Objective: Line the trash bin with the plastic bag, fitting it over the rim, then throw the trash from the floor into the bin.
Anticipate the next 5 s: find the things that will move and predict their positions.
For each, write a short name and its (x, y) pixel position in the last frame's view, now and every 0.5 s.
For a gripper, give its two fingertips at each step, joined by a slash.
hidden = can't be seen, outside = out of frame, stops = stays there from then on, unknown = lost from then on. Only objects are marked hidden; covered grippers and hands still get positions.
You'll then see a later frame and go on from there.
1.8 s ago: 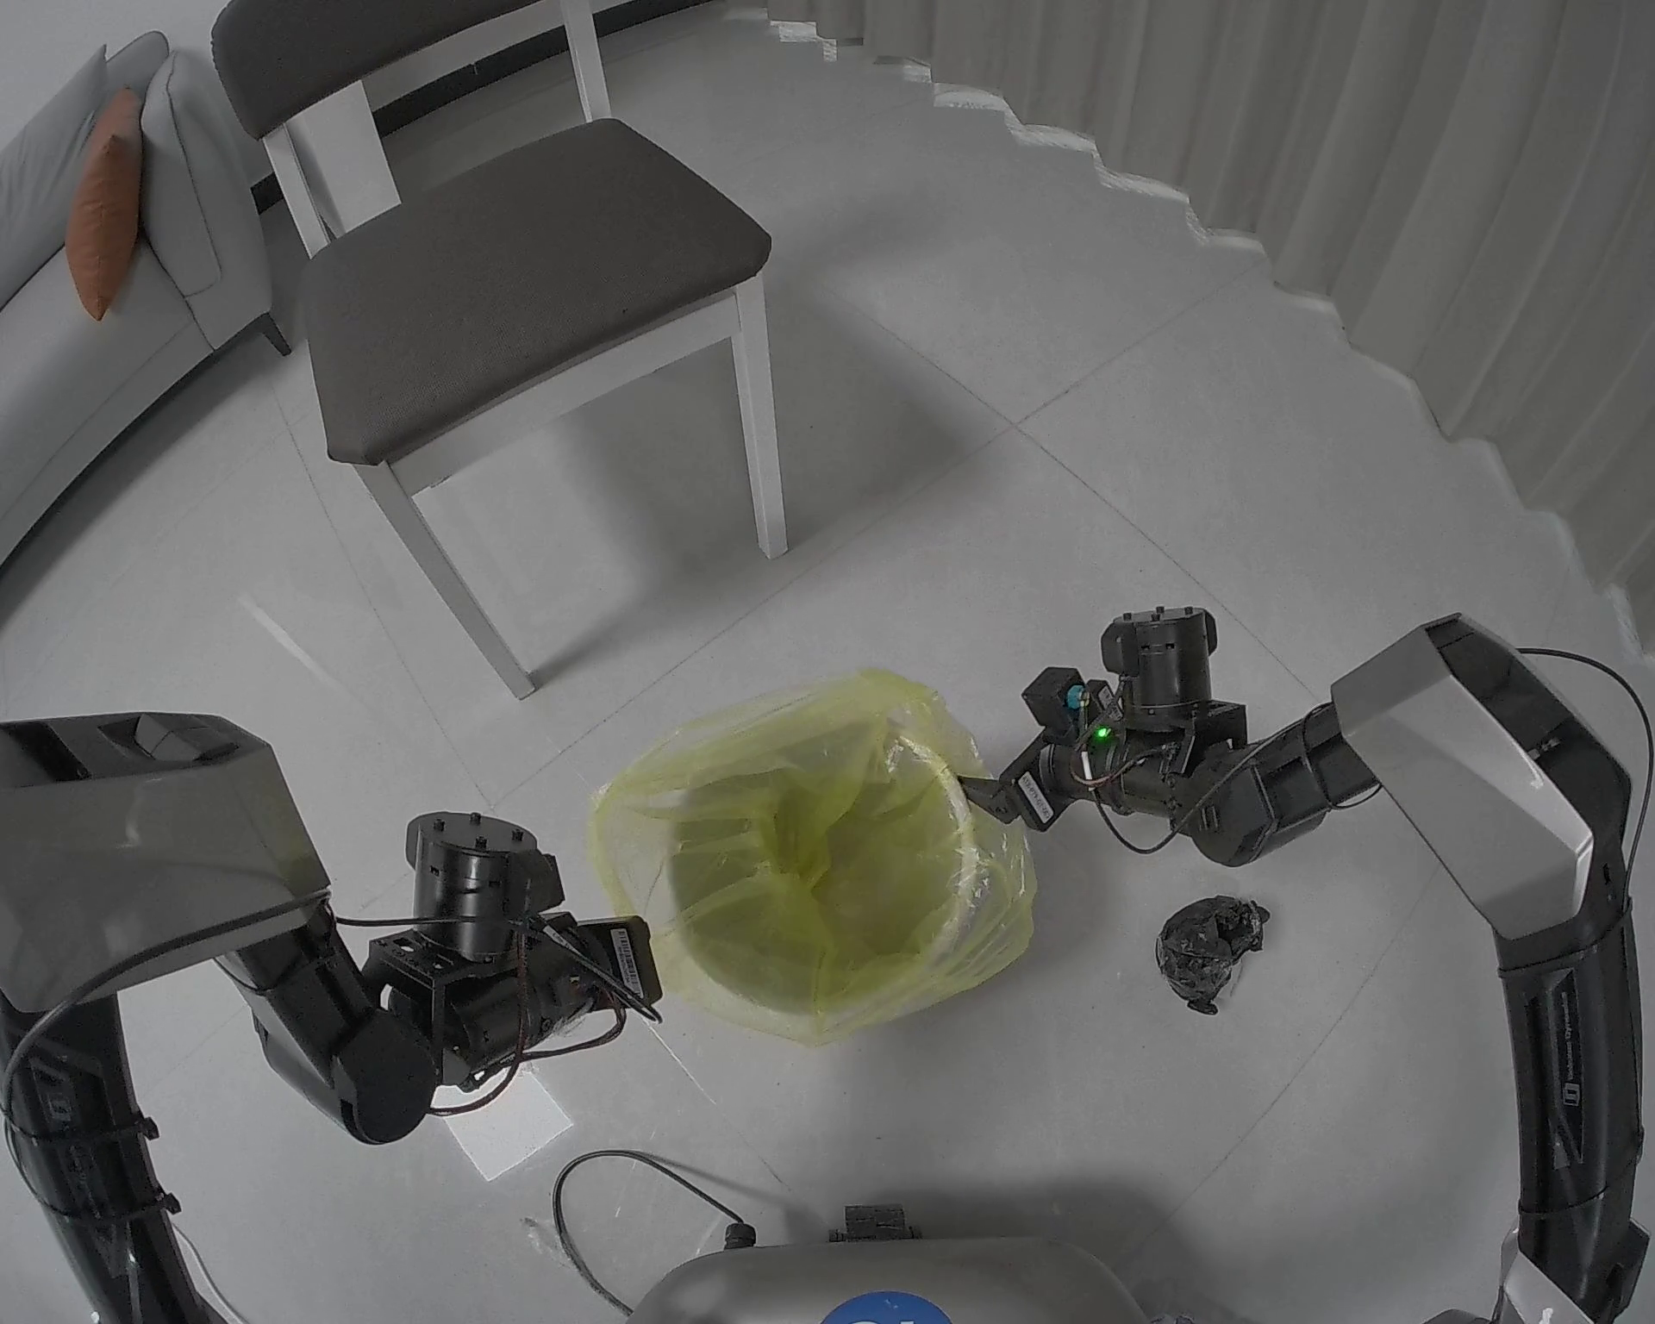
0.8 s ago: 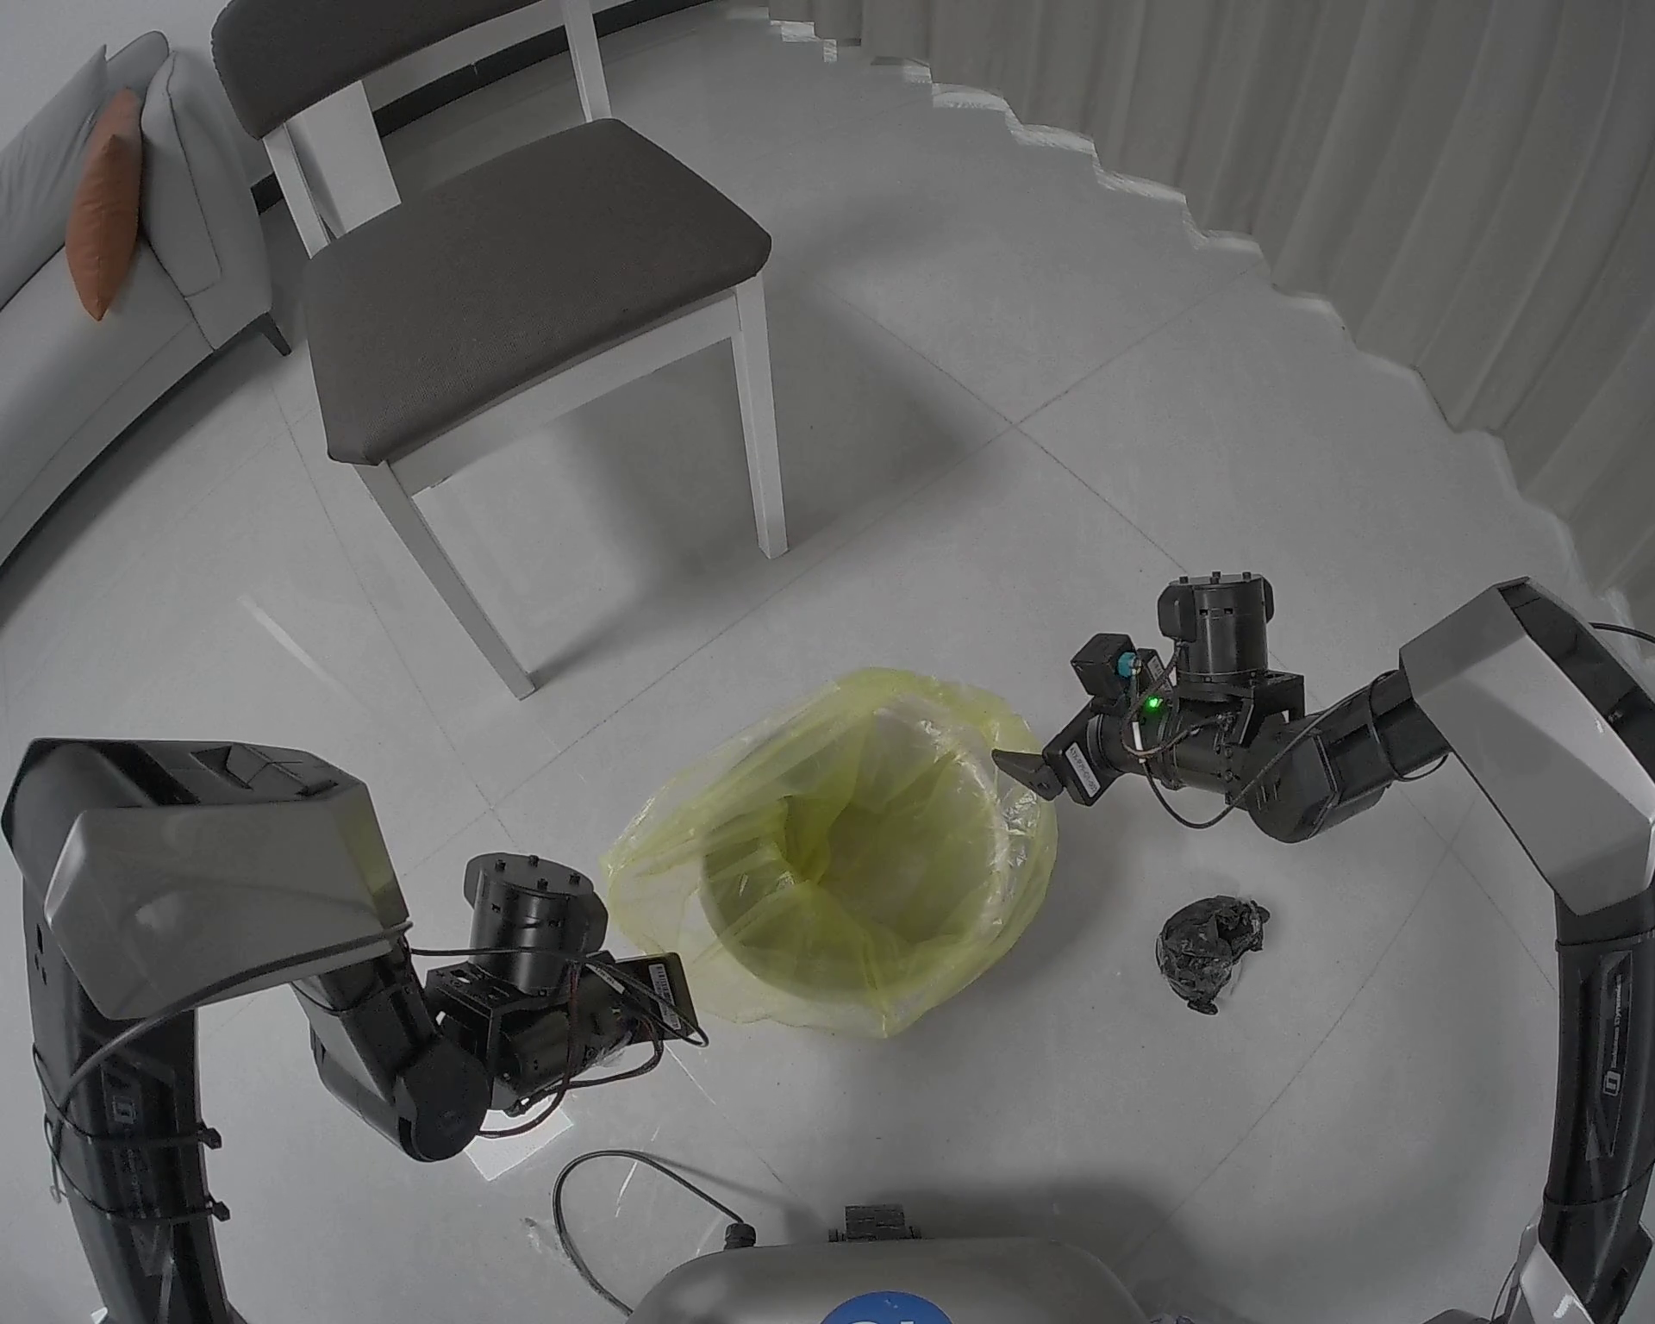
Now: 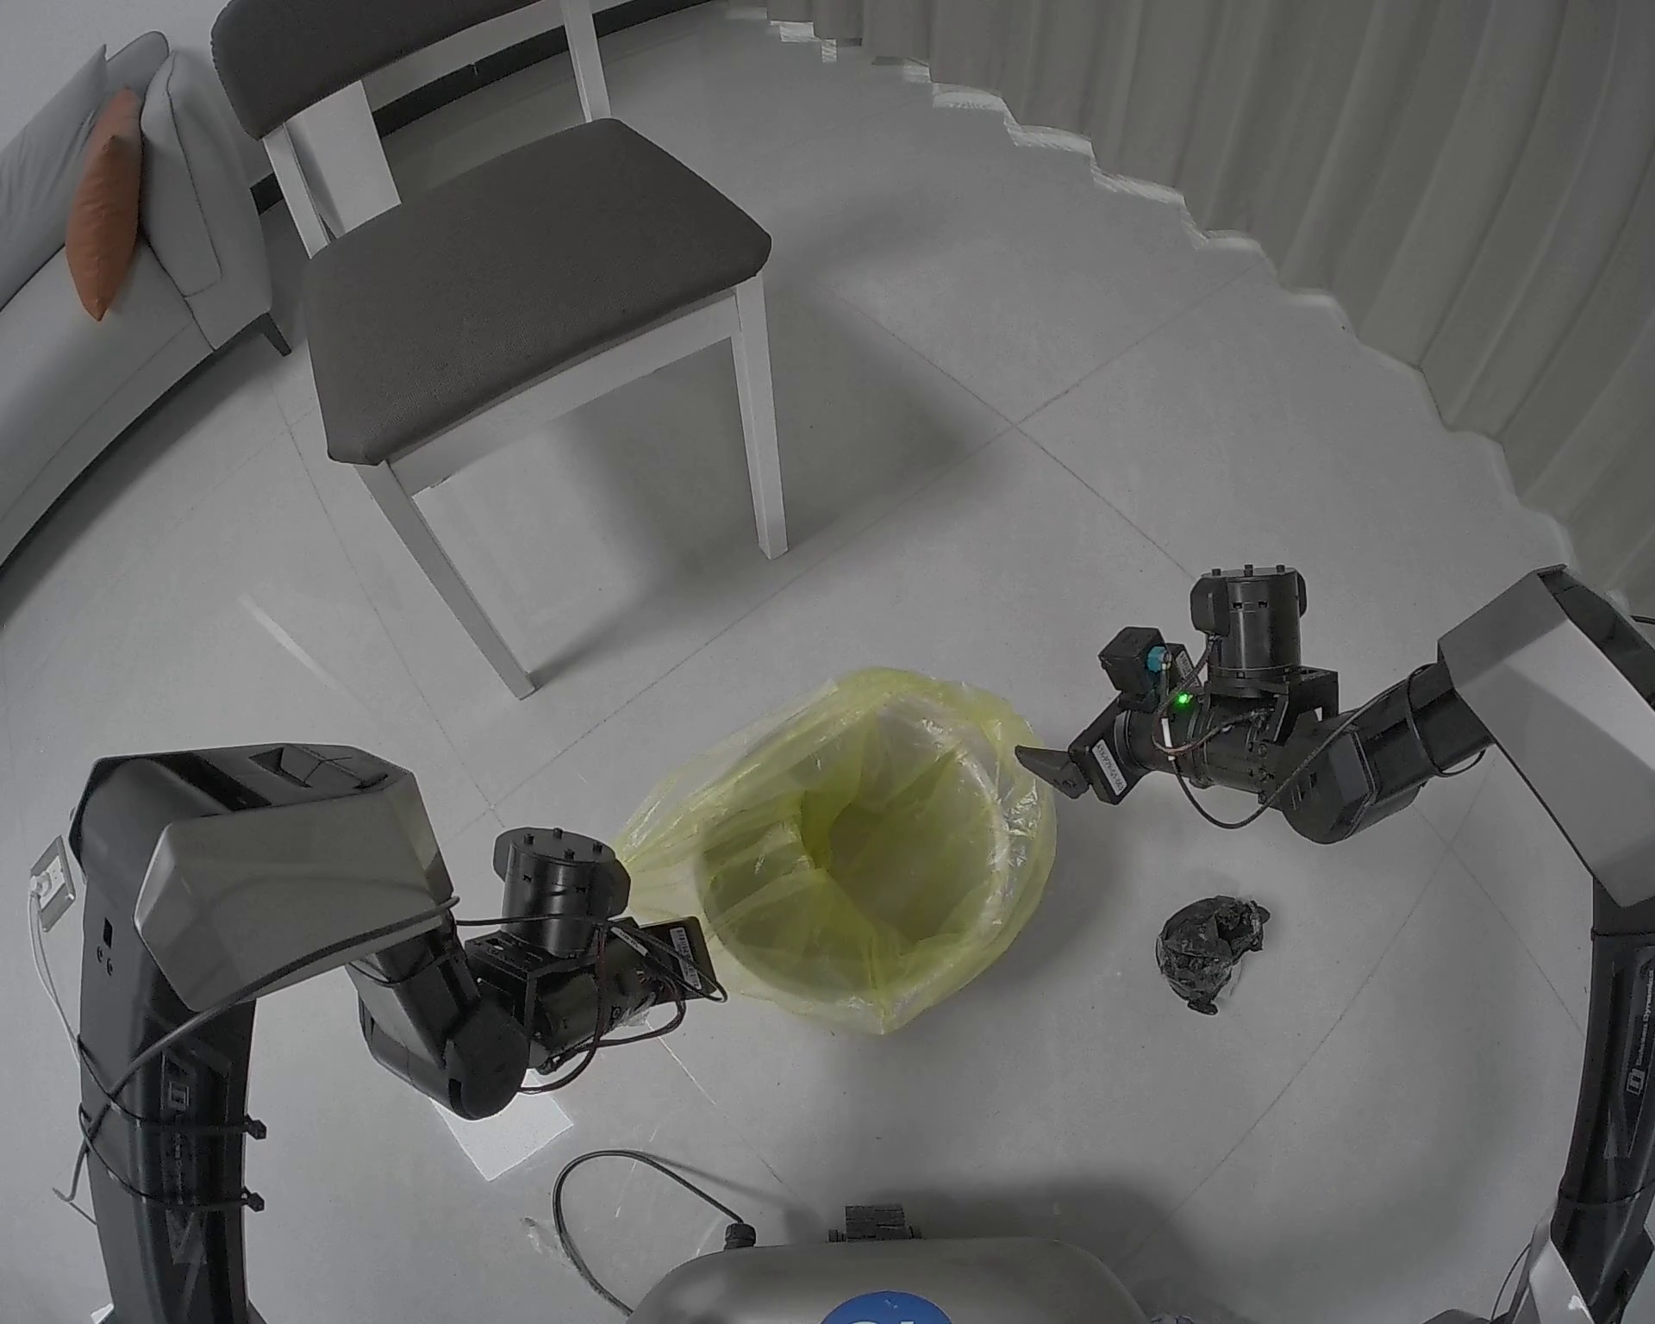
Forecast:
robot's left gripper: (695, 945)/(700, 944) (628, 972)/(734, 958) (588, 974)/(694, 972) (596, 815)/(707, 848) (641, 743)/(748, 784) (661, 758)/(766, 796) (712, 773)/(718, 774) (731, 743)/(736, 743) (720, 763)/(725, 763) (722, 781)/(727, 780) (723, 790)/(727, 789)

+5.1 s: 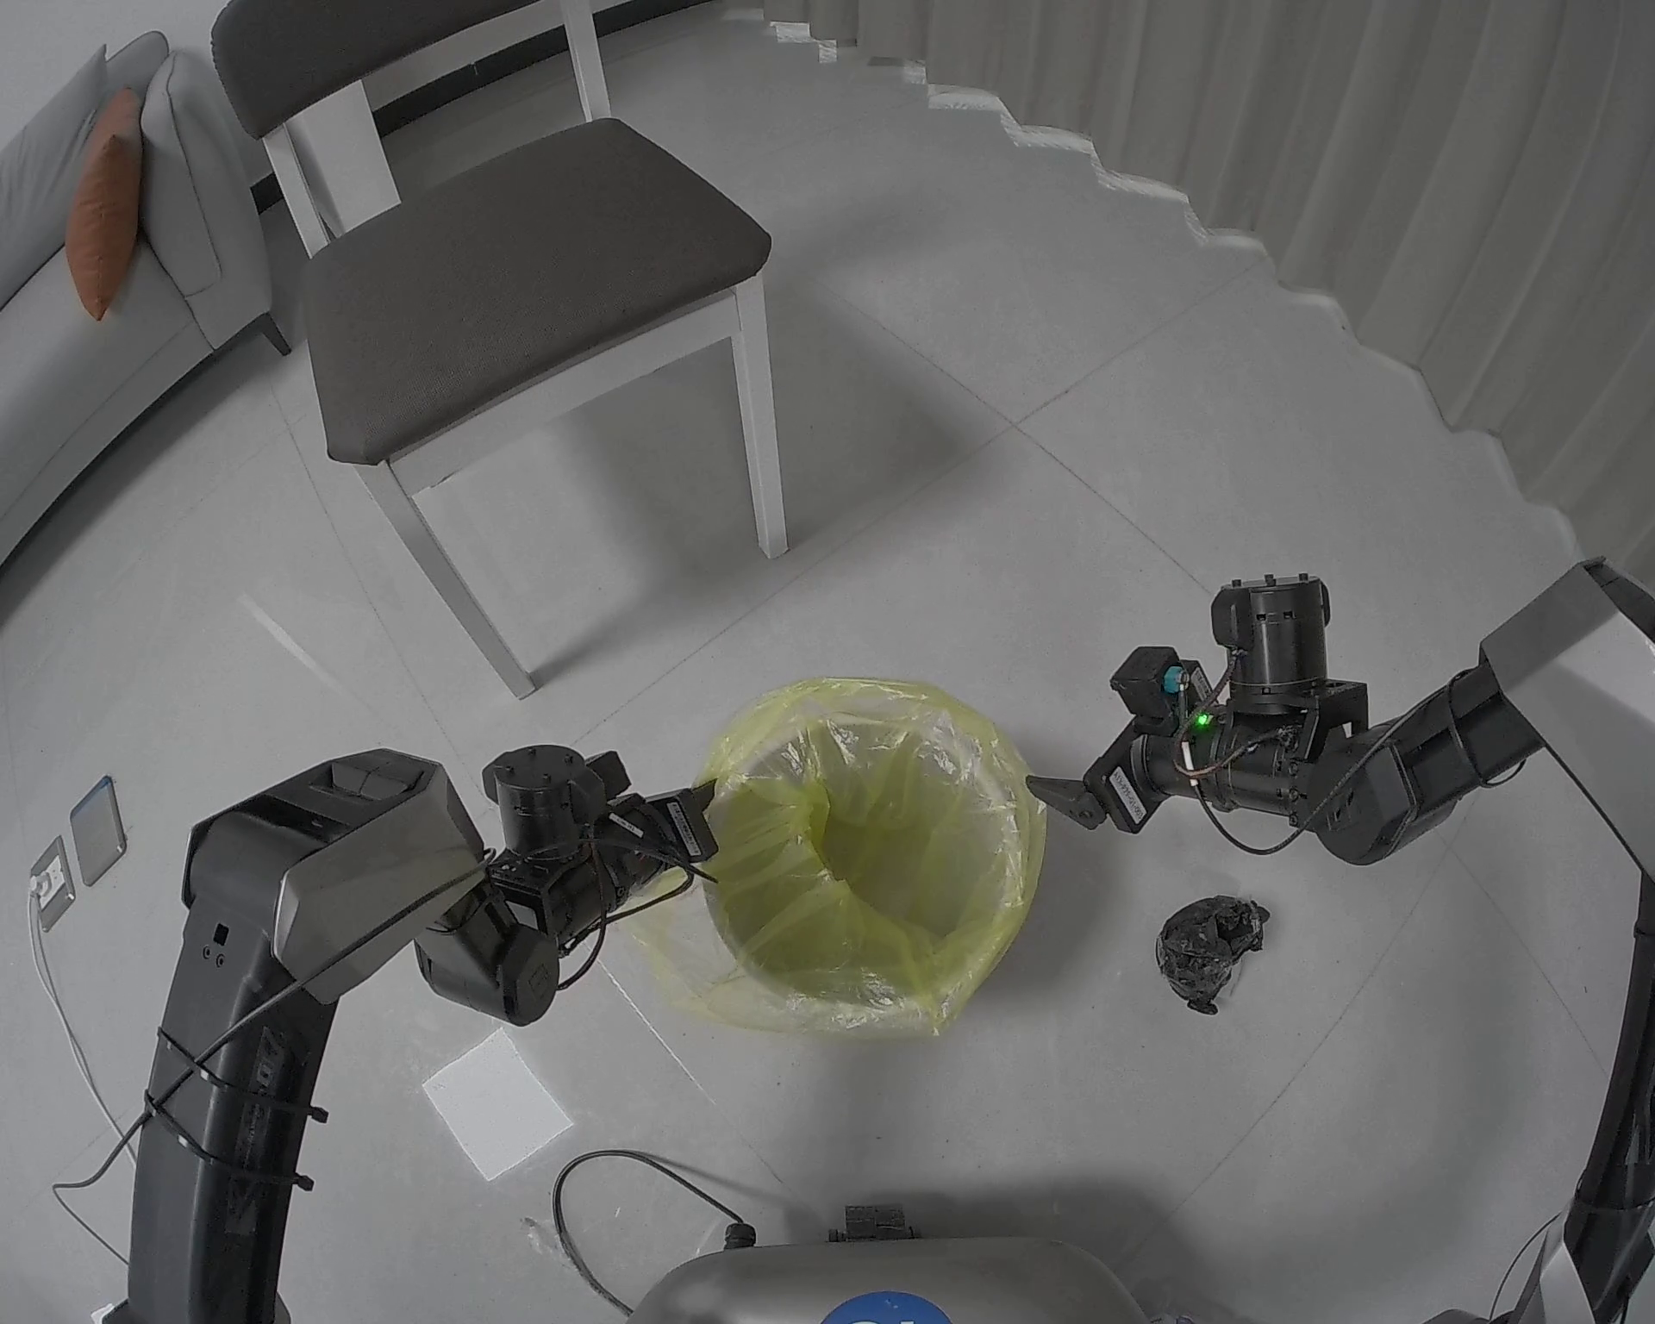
yellow plastic bag: (848, 861) (851, 856) (846, 862) (854, 862) (856, 859) (855, 858) (854, 858) (851, 862) (843, 877) (837, 889) (827, 894)
robot's right gripper: (1043, 765)/(1125, 677) (1047, 768)/(1129, 681) (1052, 768)/(1134, 681) (1048, 746)/(1130, 660) (978, 740)/(1060, 654) (985, 732)/(1019, 699) (1013, 722)/(1017, 718) (1002, 756)/(1006, 752) (1002, 803)/(1006, 799) (1011, 819)/(1014, 815) (996, 851)/(1071, 777)

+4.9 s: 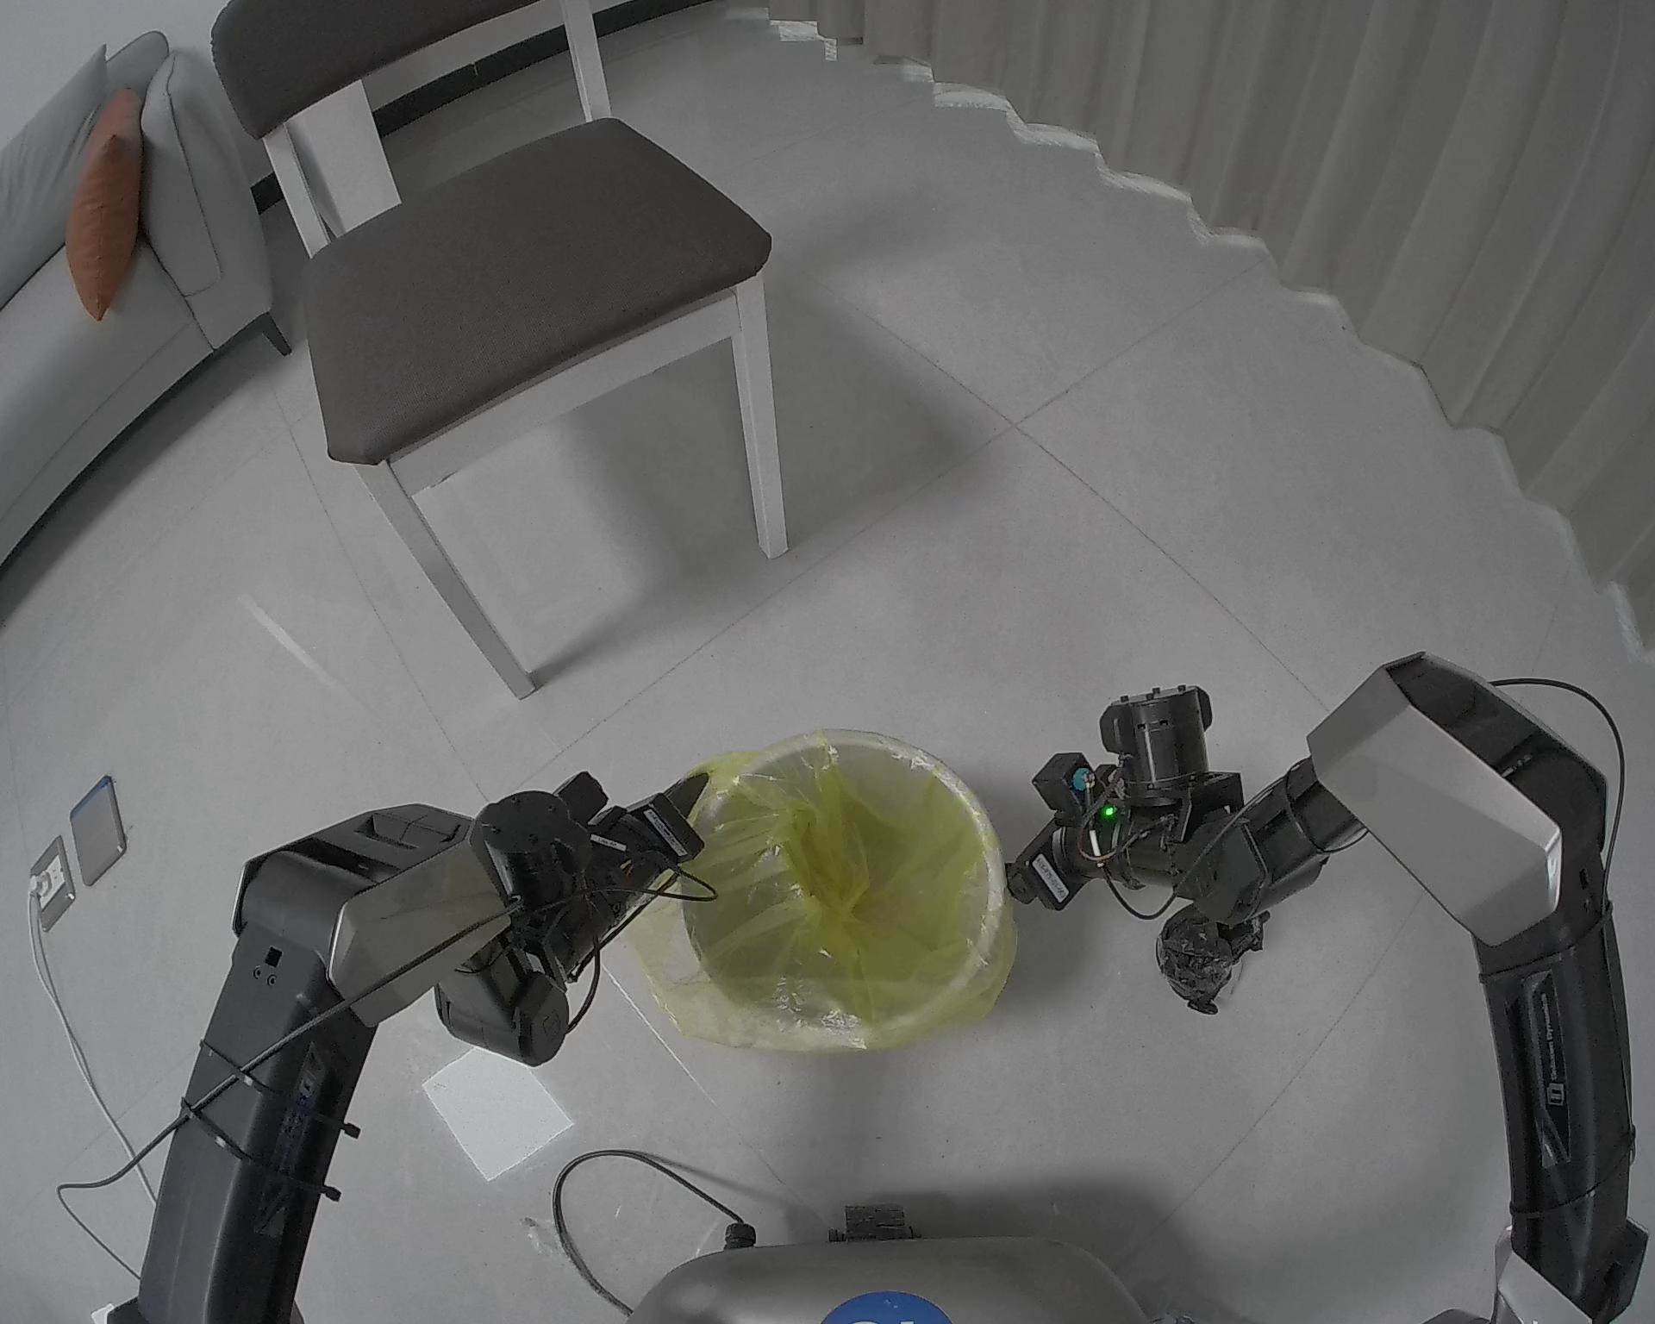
robot's left gripper: (708, 779)/(711, 778) (700, 781)/(715, 774) (650, 800)/(716, 771) (634, 832)/(701, 802) (601, 861)/(666, 829) (561, 867)/(621, 823) (530, 859)/(590, 812) (604, 897)/(671, 860) (659, 881)/(725, 847) (636, 875)/(698, 839) (598, 822)/(658, 781)
robot's right gripper: (992, 851)/(1060, 784) (1019, 814)/(1097, 738) (1013, 763)/(1095, 678) (974, 793)/(1057, 697) (957, 827)/(1037, 722) (950, 840)/(1029, 732) (948, 842)/(1029, 730) (946, 857)/(1027, 742) (956, 853)/(1037, 741) (936, 889)/(1014, 771) (910, 1006)/(977, 883)

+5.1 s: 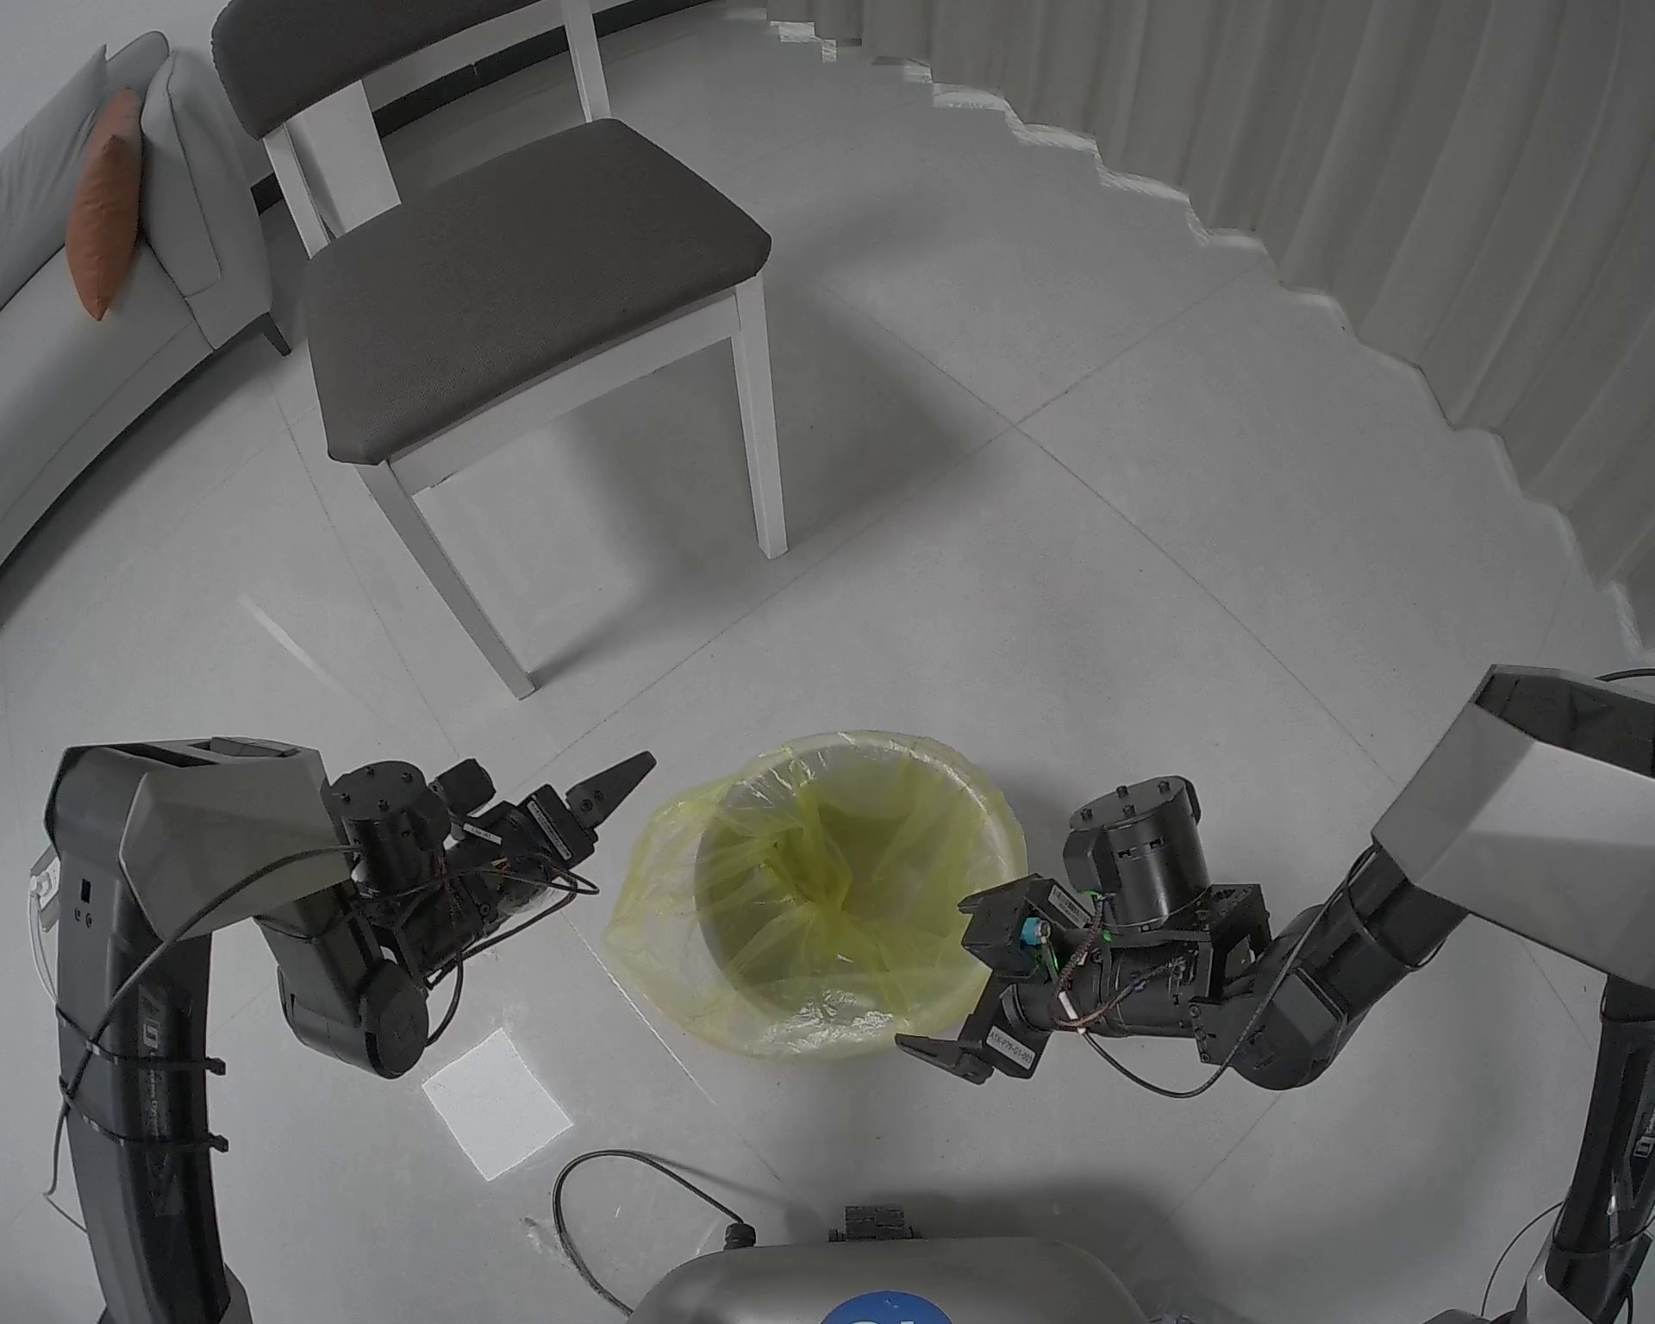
robot's left gripper: (595, 809)/(655, 768) (590, 774)/(652, 732) (595, 756)/(658, 716) (592, 765)/(655, 725) (591, 767)/(656, 729) (590, 770)/(655, 733) (592, 762)/(658, 724) (588, 765)/(656, 732) (587, 773)/(656, 740) stops
robot's right gripper: (908, 1019)/(972, 896) (878, 1042)/(938, 920) (899, 1015)/(908, 994) (902, 1056)/(905, 1050) (903, 1087)/(906, 1081) (916, 1095)/(925, 1070) (875, 1099)/(927, 956) (847, 1107)/(895, 977) (870, 1064)/(877, 1044) (880, 1072)/(882, 1066) (884, 1056)/(886, 1050)

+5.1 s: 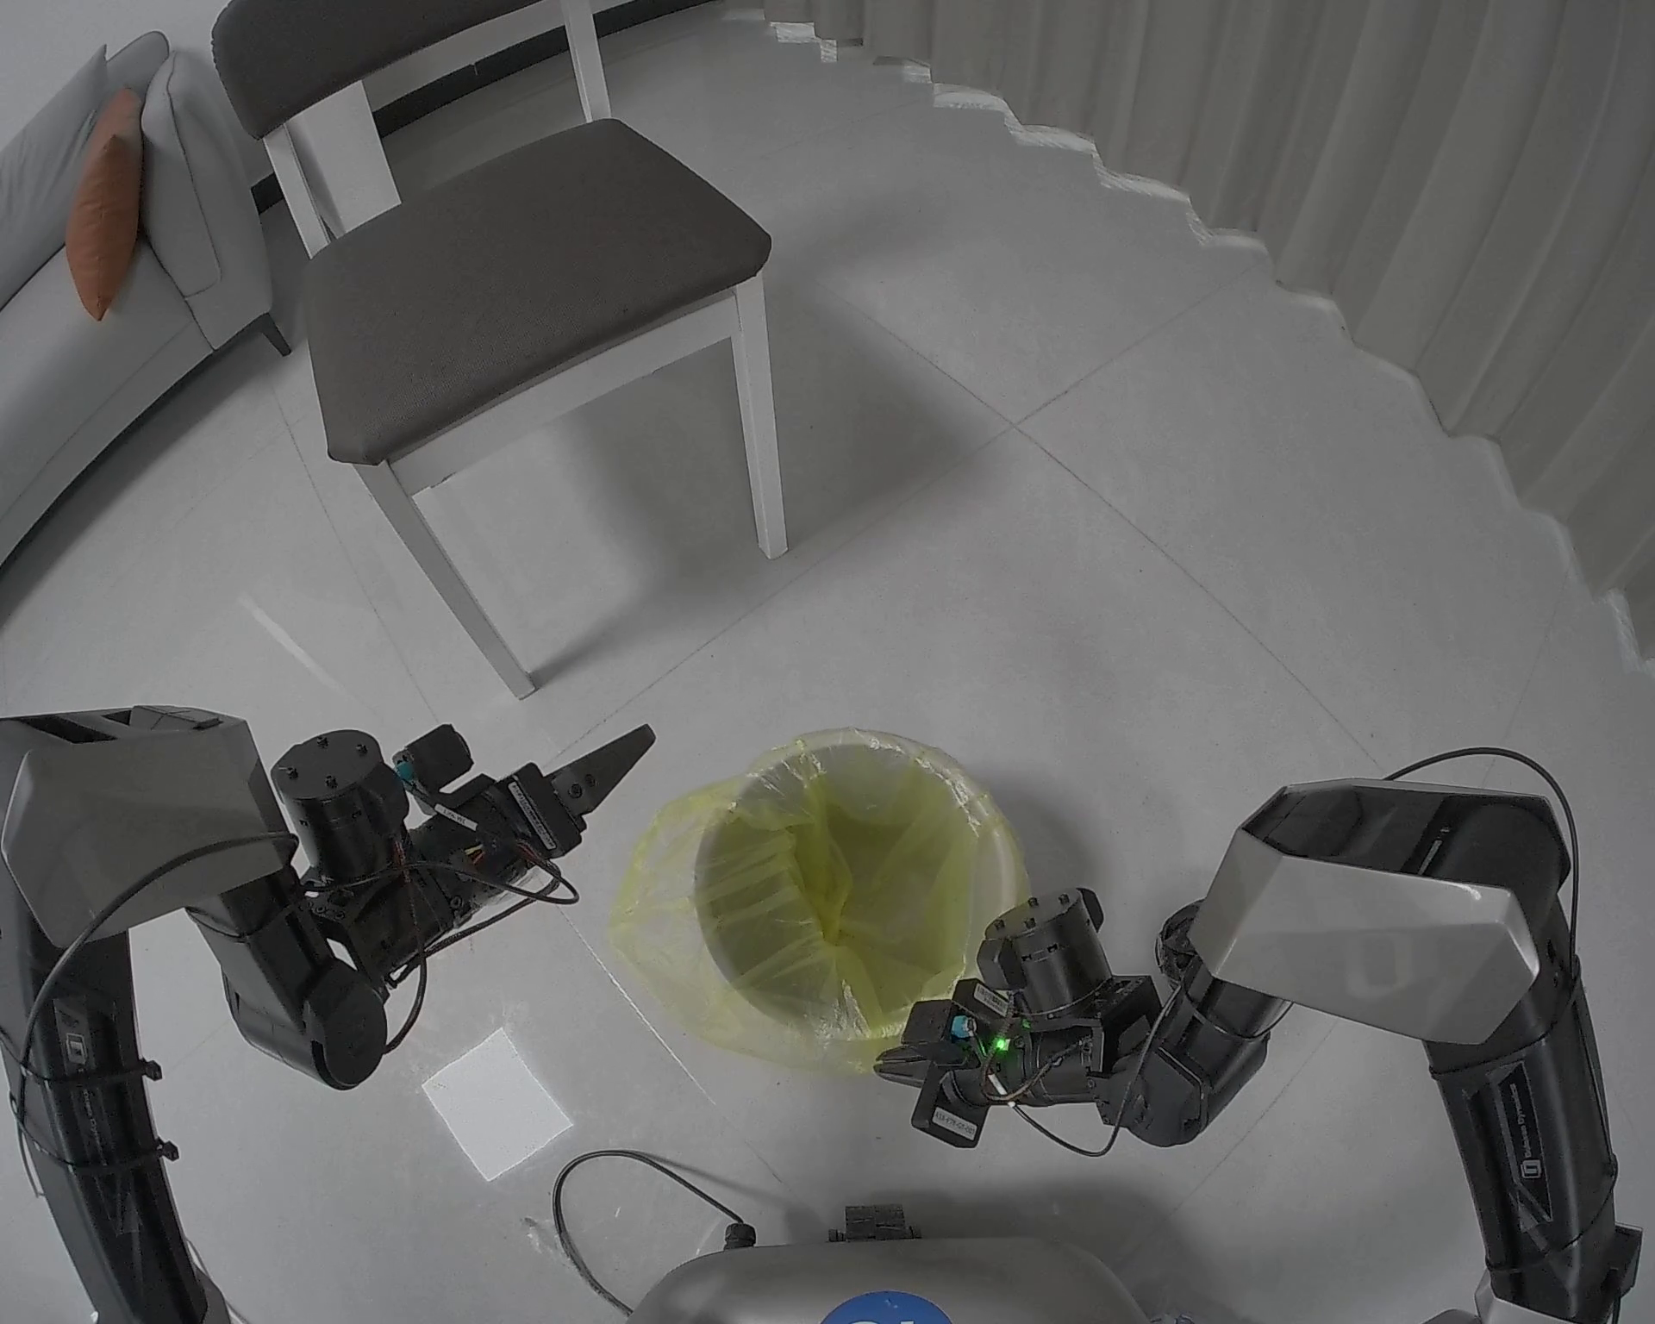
crumpled black plastic wad: (1208, 949) (1208, 949) (1208, 949) (1208, 949) (1208, 949) (1208, 949) (1208, 949) (1208, 949) (1204, 957) (1168, 860) (1090, 793)
robot's left gripper: (581, 775)/(653, 745) (582, 772)/(654, 742) (575, 761)/(647, 730) (568, 756)/(640, 724) (561, 754)/(631, 722) (572, 745)/(657, 737) (564, 749)/(656, 759) (552, 769)/(644, 780) (547, 776)/(640, 787) (542, 790)/(635, 799) (519, 802)/(613, 808)
robot's right gripper: (885, 1053)/(888, 1047) (877, 1065)/(879, 1060) (872, 1060)/(876, 1053) (868, 1126)/(913, 1017) (962, 1135)/(1012, 1017) (1130, 979)/(1204, 882) (1209, 923)/(1287, 842) (1192, 953)/(1264, 881) (1221, 921)/(1224, 918) (1209, 841)/(1212, 837) (1164, 661)/(1168, 656)

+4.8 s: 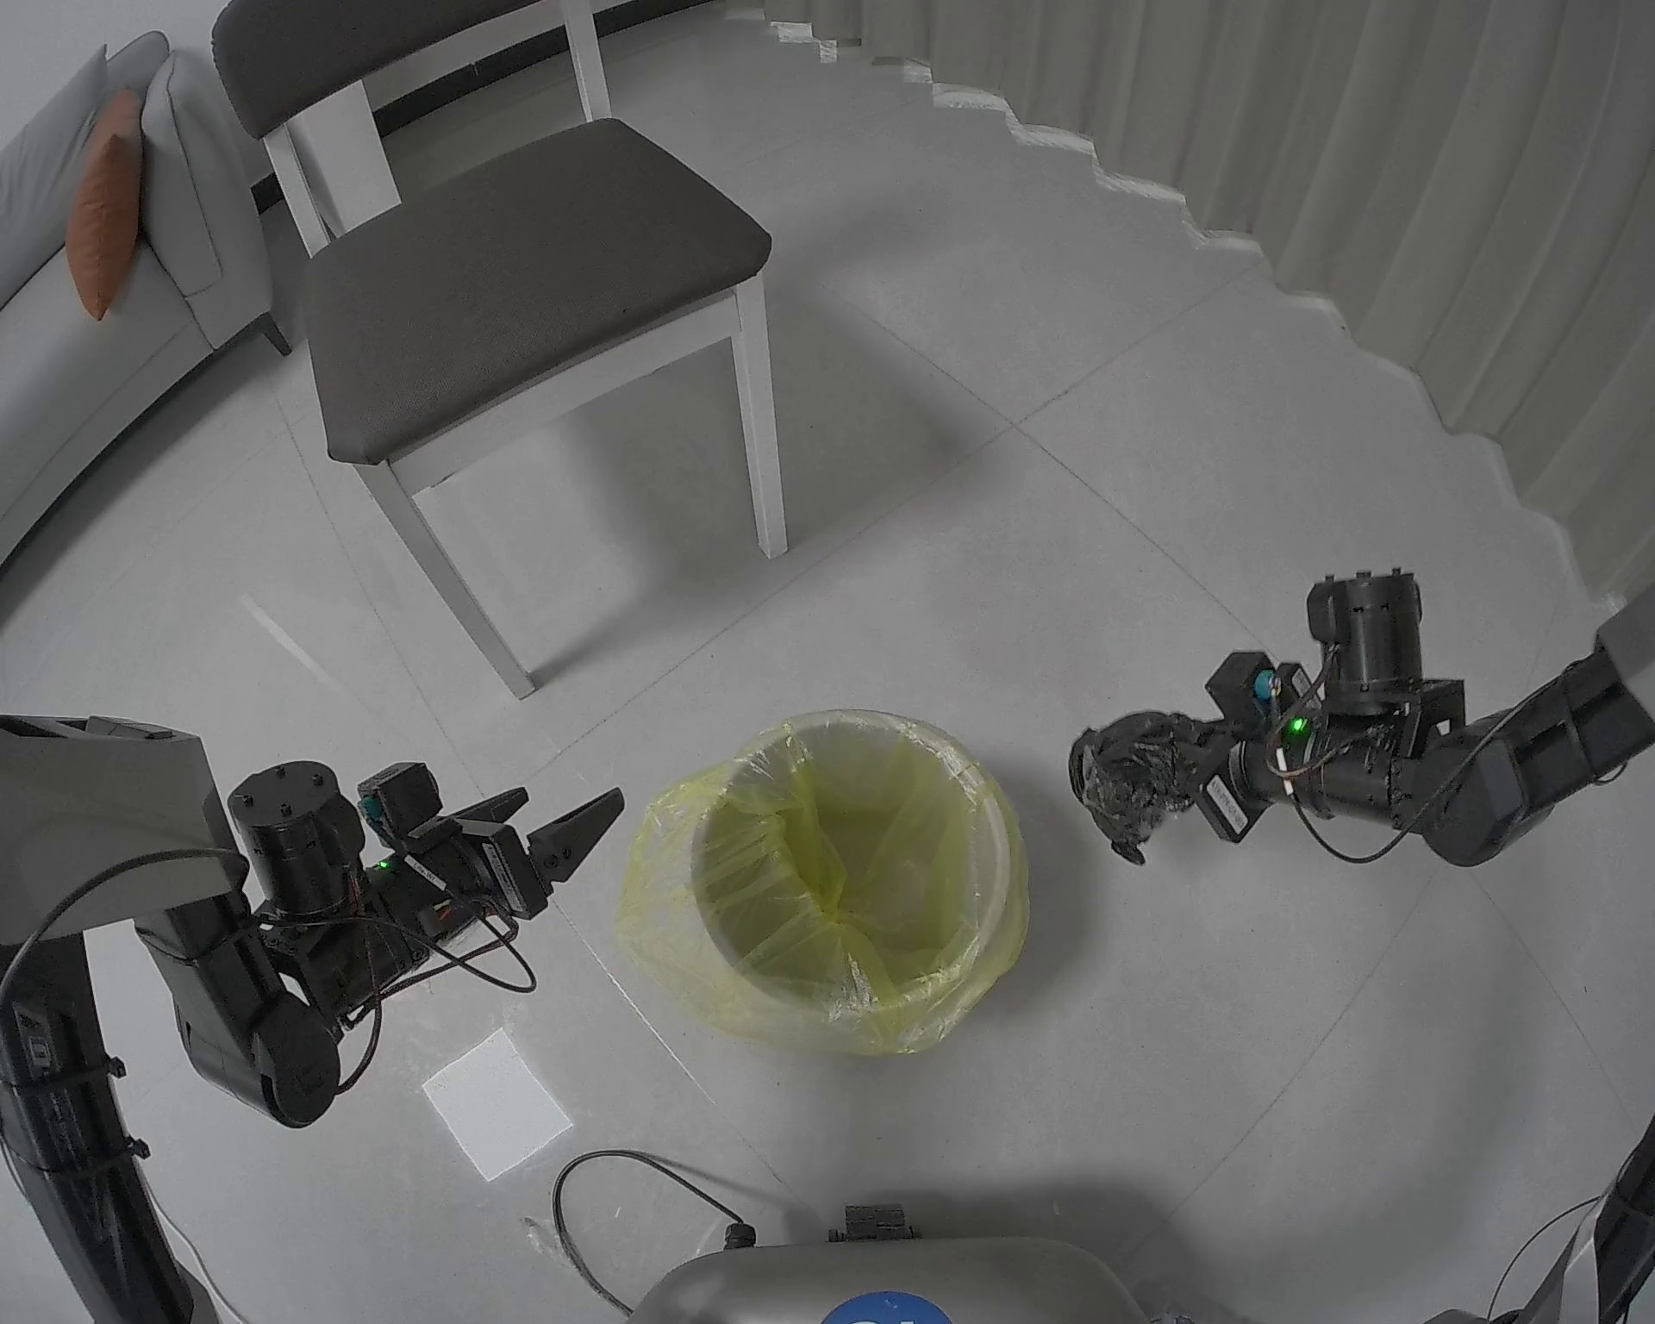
crumpled black plastic wad: (1140, 778) (1015, 814) (910, 851) (884, 886) (856, 921) (851, 934) (872, 895) (872, 890) (869, 899) (867, 908) (877, 881)
robot's left gripper: (528, 802)/(621, 809) (506, 803)/(602, 806) (511, 819)/(609, 823) (512, 827)/(610, 832) (517, 831)/(616, 838) (520, 842)/(620, 849) (523, 846)/(622, 854) (522, 846)/(622, 855) (527, 845)/(629, 858) (526, 847)/(628, 861) (525, 850)/(633, 881)
robot's right gripper: (1191, 731)/(1195, 727) (1080, 663)/(1085, 656) (950, 799)/(954, 792) (927, 820)/(930, 813) (889, 871)/(892, 865) (870, 907)/(874, 900) (837, 937)/(904, 828) (841, 922)/(911, 813) (853, 910)/(919, 795) (888, 855)/(891, 849) (936, 820)/(939, 814)

